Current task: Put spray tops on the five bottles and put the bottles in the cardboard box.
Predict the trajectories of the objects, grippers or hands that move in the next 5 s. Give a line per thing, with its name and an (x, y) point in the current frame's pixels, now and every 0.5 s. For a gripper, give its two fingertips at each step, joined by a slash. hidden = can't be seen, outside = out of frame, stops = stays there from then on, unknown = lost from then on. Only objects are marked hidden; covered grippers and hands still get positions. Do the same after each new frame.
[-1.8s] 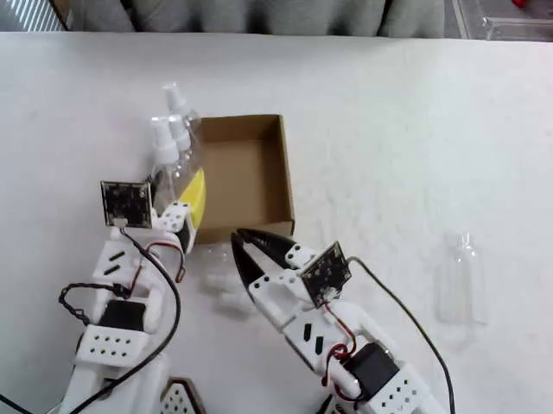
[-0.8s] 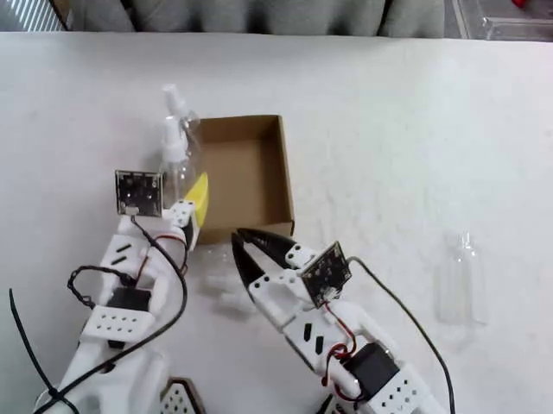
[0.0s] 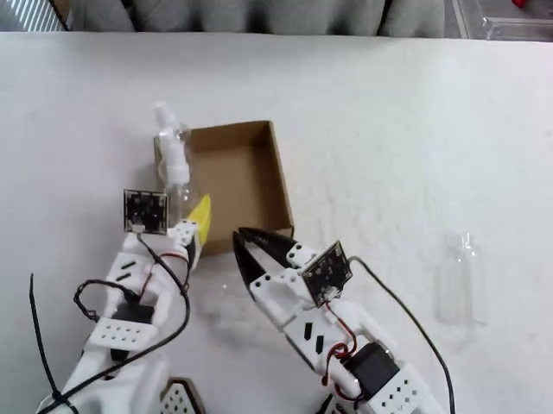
clear bottle with spray top: (179, 188) (179, 188) (180, 187) (179, 188) (181, 189) (185, 190) (186, 192) (180, 199) (174, 204) (174, 207) (177, 209)
white spray top: (223, 315) (221, 328) stops
white spray top: (238, 329) (233, 353) (232, 358) stops

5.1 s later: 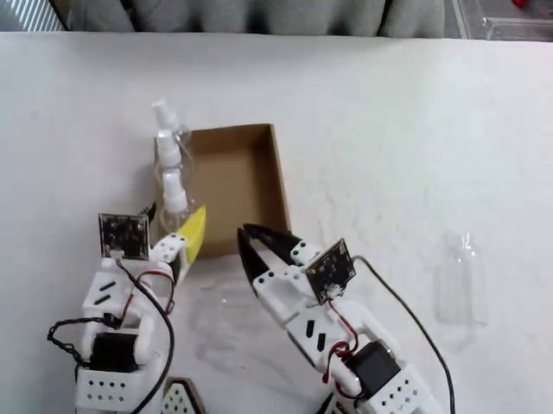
left gripper: (155, 202)/(205, 205) (150, 211)/(202, 216) (111, 227)/(169, 225) (41, 243)/(88, 222) (41, 250)/(82, 229) (37, 259)/(75, 240) (33, 269)/(68, 251) (30, 274)/(64, 258) (26, 276)/(60, 261) (24, 278)/(57, 263) outside
right gripper: (239, 228)/(244, 224) (240, 226)/(245, 223) (244, 224)/(250, 221) (251, 247)/(257, 242) (254, 269)/(261, 263) (239, 296)/(248, 282) (225, 323)/(234, 301) (212, 341)/(221, 316) (205, 336)/(210, 318) (188, 329)/(193, 306) (158, 319)/(168, 271)

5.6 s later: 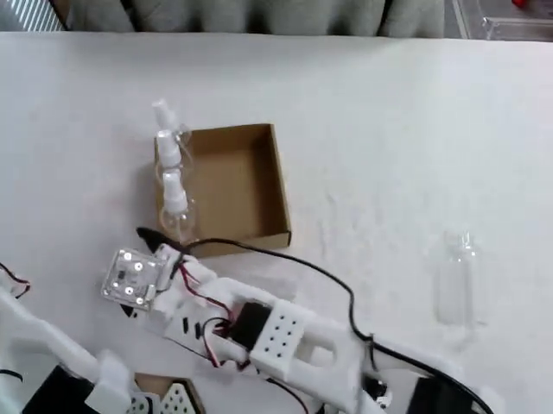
white spray top: (131, 292) (131, 292) (131, 292) (131, 292) (131, 292) (131, 292) (131, 292) (131, 292) (131, 292) (120, 306) (105, 324)
right gripper: (122, 308)/(137, 229) (152, 326)/(163, 265) (182, 344)/(189, 301) (212, 362)/(215, 336) (210, 362)/(213, 342) (207, 362)/(209, 348) (200, 361)/(202, 348) (159, 312)/(165, 297) (134, 285)/(143, 270) (106, 263)/(136, 227) (77, 241)/(131, 179)

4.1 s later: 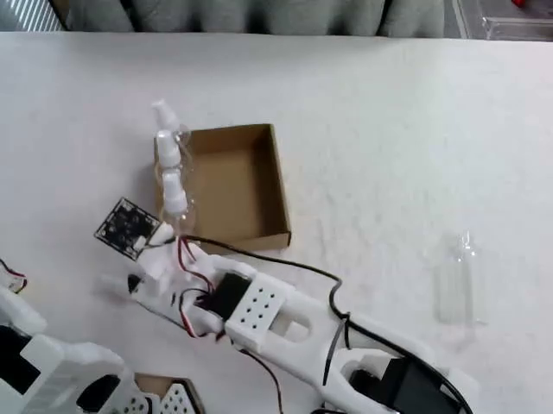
white spray top: (131, 292) (117, 310) (103, 326) (89, 336) hidden hidden hidden hidden hidden hidden hidden
left gripper: (2, 302)/(21, 288) (2, 302)/(21, 288) (3, 303)/(22, 288) (7, 307)/(31, 290) (17, 310)/(46, 289) (26, 316)/(56, 294) (30, 319)/(60, 298) stops
right gripper: (130, 280)/(140, 266) (100, 259)/(135, 217) (94, 247)/(143, 187) (177, 272)/(204, 227) (229, 298)/(252, 254) (234, 308)/(256, 265) (236, 315)/(255, 271) (231, 316)/(248, 267) (226, 317)/(240, 262) (226, 317)/(237, 259) (238, 316)/(251, 275)

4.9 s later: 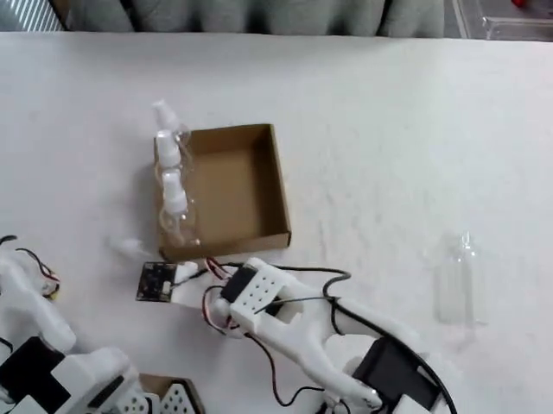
clear plastic bottle: hidden hidden hidden hidden hidden hidden hidden hidden hidden (307, 207) (270, 234)
white spray top: hidden hidden hidden hidden hidden hidden hidden (88, 269) (95, 226) (99, 183) (94, 142)
left gripper: (28, 319)/(54, 298) (34, 321)/(64, 300) (40, 322)/(74, 303) (50, 331)/(80, 316) (60, 341)/(86, 331) (71, 352)/(92, 347) (74, 310)/(91, 306) (77, 265)/(92, 263) (80, 211)/(98, 208) (79, 157)/(100, 153) (64, 101)/(84, 97)
right gripper: (237, 317)/(250, 275) (244, 314)/(258, 274) (251, 311)/(266, 273) (254, 310)/(270, 272) (257, 309)/(273, 271) (259, 309)/(276, 271) (300, 289)/(326, 258) (328, 266)/(362, 240) (303, 231)/(339, 200) (275, 208)/(312, 173) (233, 233)/(265, 198)

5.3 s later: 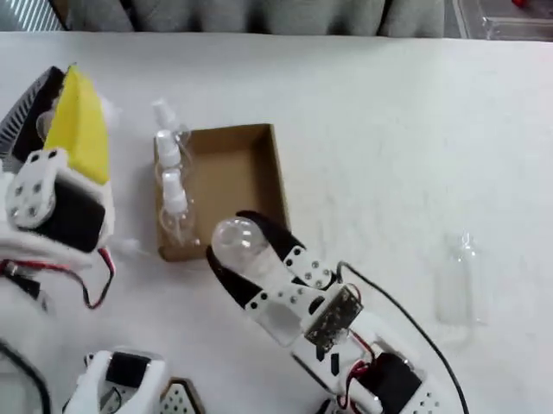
clear plastic bottle: (247, 250) (255, 239) (260, 232) (264, 228) stops
white spray top: (91, 117) (139, 126) (179, 145) (183, 165) (175, 181) (170, 198) (192, 196) (213, 195) (229, 196) (234, 203) (241, 206)
left gripper: (55, 67)/(74, 64) (108, 76)/(127, 74) (157, 93)/(175, 94) (166, 110)/(185, 114) (156, 126)/(174, 130) (149, 142)/(166, 148) (177, 144)/(195, 148) (204, 146)/(222, 149) (222, 151)/(238, 154) (229, 161)/(251, 166) (236, 169)/(269, 176)
right gripper: (208, 248)/(237, 213) (219, 233)/(248, 204) (225, 224)/(254, 197) (230, 219)/(259, 193) stops

